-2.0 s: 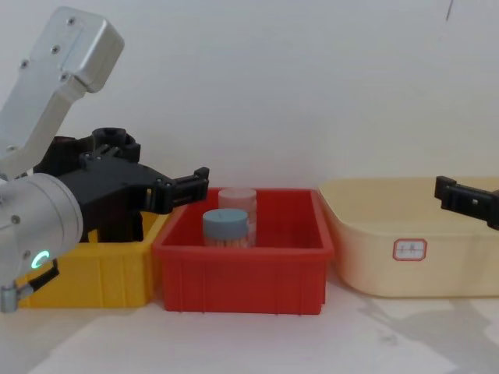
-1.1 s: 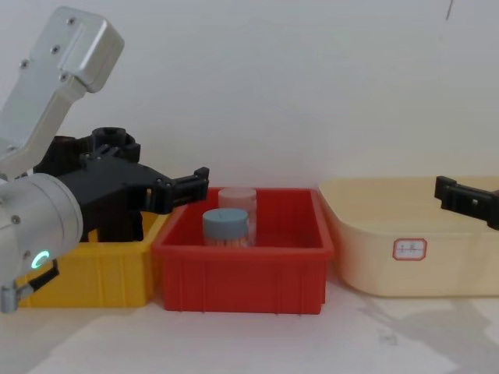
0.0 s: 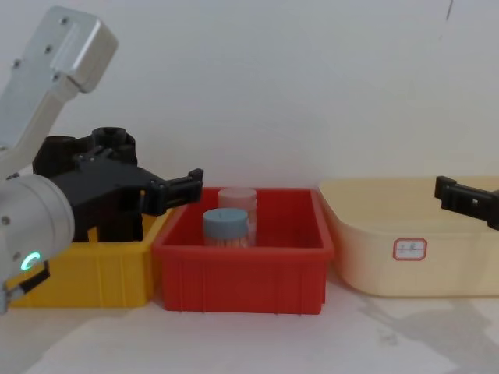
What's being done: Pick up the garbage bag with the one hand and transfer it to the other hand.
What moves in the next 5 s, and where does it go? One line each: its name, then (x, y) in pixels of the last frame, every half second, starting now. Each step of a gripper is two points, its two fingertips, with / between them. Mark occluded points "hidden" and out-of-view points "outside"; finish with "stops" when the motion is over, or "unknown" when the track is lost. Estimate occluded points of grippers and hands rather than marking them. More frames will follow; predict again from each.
black garbage bag roll: (62, 204) (62, 204) (62, 204) (62, 204) (62, 204) (62, 204) (62, 204) (63, 204) (66, 196) (80, 148) (108, 63)
left gripper: (199, 182)/(129, 155) (143, 188)/(73, 165) (117, 193)/(46, 174) (90, 198)/(19, 183) (81, 193)/(13, 181) (84, 182)/(21, 170) (87, 171)/(30, 159) (88, 165)/(49, 155) (88, 156)/(66, 149) (100, 102)/(78, 98) (128, 11)/(107, 12)

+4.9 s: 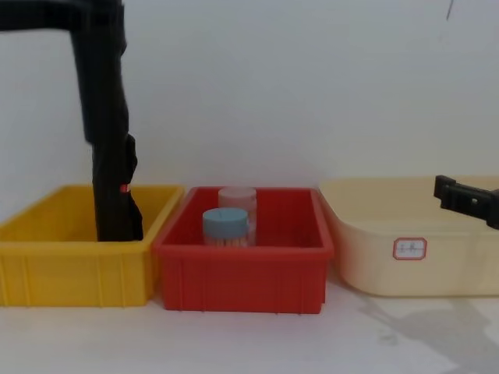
black garbage bag roll: (100, 69) (140, 43) (200, 60) (228, 64) (256, 67) (284, 71) (291, 76) (298, 80) (295, 82) (292, 83) (310, 85)
left gripper: (120, 13)/(99, 16) (159, 0)/(139, 0) (214, 0)/(196, 2) (243, 2)/(224, 5) (272, 4)/(252, 7) (300, 5)/(281, 9) (309, 13)/(290, 16) (317, 20)/(299, 23) (321, 23)/(302, 26) (323, 24)/(304, 26) (319, 19)/(288, 23)
right gripper: (438, 188)/(497, 176) (405, 168)/(474, 156) (337, 130)/(400, 113) (316, 134)/(377, 113) (296, 138)/(354, 114) (275, 143)/(331, 114) (265, 140)/(319, 115) (256, 138)/(306, 115) (254, 132)/(276, 121) (255, 130)/(271, 122) (278, 126)/(295, 118)

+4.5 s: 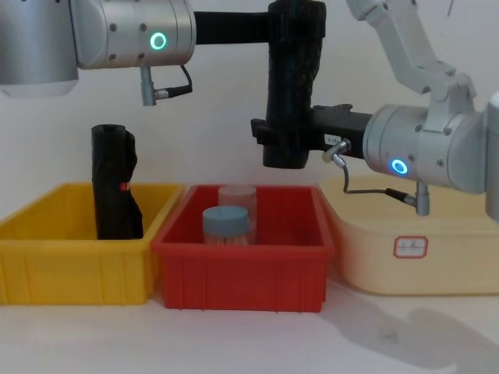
black garbage bag roll: (292, 83) (310, 85) (329, 86) (351, 90) (400, 102) (418, 225) (414, 229) stops
left gripper: (323, 24)/(304, 26) (319, 19)/(288, 23) (316, 13)/(273, 20) (307, 9)/(254, 17) (255, 12)/(205, 19) (211, 19)/(166, 19) (200, 20)/(155, 20) (194, 21)/(150, 20) stops
right gripper: (255, 130)/(271, 122) (278, 126)/(295, 118) (302, 122)/(318, 114) (329, 121)/(346, 112) (380, 132)/(397, 122) (402, 144)/(455, 119) (401, 146)/(459, 118) (380, 148)/(437, 117) (328, 159)/(377, 127) (270, 168)/(313, 139) (237, 189)/(280, 161)

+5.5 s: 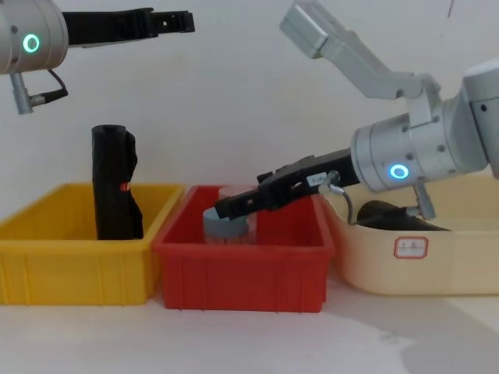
toothpick jar with blue lid: (226, 241) (226, 241) (228, 239) (234, 233) (256, 205) (324, 133) (349, 178) (357, 222) stops
right gripper: (218, 209)/(260, 182) (211, 217)/(250, 193) (208, 224)/(235, 206) (213, 218)/(225, 208) (237, 187)/(248, 179) (309, 107)/(320, 102) (361, 91)/(390, 86) (393, 94)/(438, 90) (392, 93)/(447, 78) (370, 86)/(433, 57) (354, 81)/(421, 46)

